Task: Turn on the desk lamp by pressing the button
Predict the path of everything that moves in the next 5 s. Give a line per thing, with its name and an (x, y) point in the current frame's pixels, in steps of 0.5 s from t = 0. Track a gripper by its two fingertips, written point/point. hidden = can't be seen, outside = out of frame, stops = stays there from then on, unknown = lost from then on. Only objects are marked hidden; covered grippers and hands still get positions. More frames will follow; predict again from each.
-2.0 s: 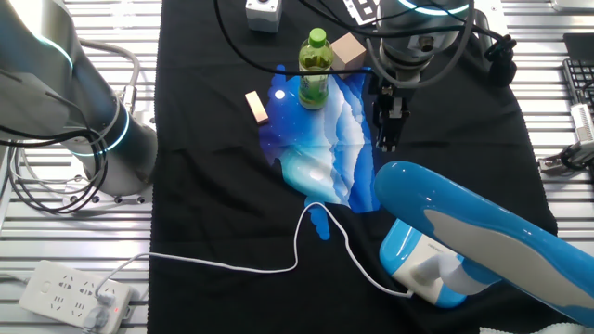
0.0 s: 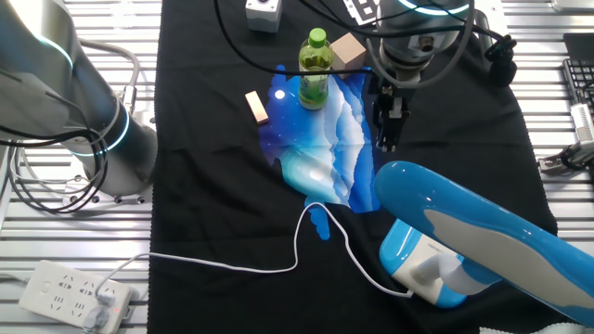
black robot gripper: (386, 150)/(384, 111) (386, 148)/(384, 114) (386, 138)/(385, 124) (386, 132)/(386, 128) (386, 131)/(386, 127) (384, 126)/(384, 122) (384, 125)/(384, 121) (384, 124)/(384, 120) (385, 123)/(385, 119) (382, 121)/(382, 117) (388, 121)/(388, 117)

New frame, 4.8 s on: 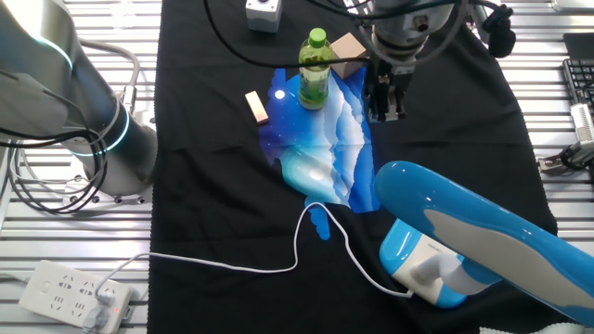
black robot gripper: (382, 122)/(382, 118) (397, 120)/(397, 116) (420, 135)/(420, 132) (434, 151)/(434, 147) (448, 166)/(448, 163) (462, 182)/(462, 178) (461, 190)/(461, 186) (458, 196)/(458, 193) (457, 202)/(457, 198) (457, 208)/(457, 204) (455, 214)/(455, 210)

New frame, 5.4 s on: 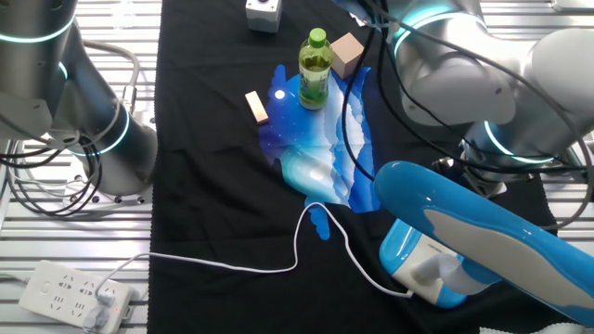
black robot gripper: (454, 218)/(454, 214) (455, 219)/(455, 215) (457, 219)/(457, 215) (454, 217)/(454, 214) (456, 217)/(456, 214) (460, 218)/(460, 214) (462, 216)/(462, 213) (462, 217)/(462, 213) (456, 221)/(456, 217) (452, 227)/(452, 223) (452, 231)/(452, 228)

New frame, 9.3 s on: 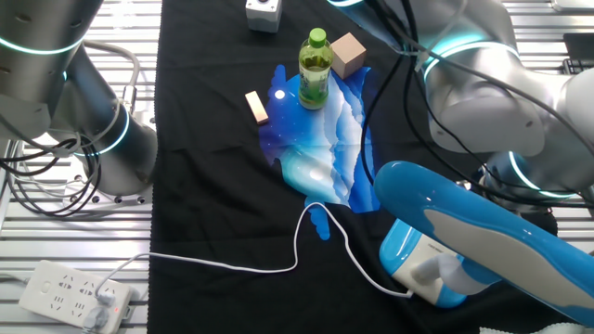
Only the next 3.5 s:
black robot gripper: (459, 237)/(459, 233) (457, 238)/(457, 235) (455, 240)/(455, 236) (454, 240)/(454, 237) (457, 236)/(457, 233) (459, 232)/(459, 228) (461, 224)/(461, 220) (454, 202)/(454, 198)

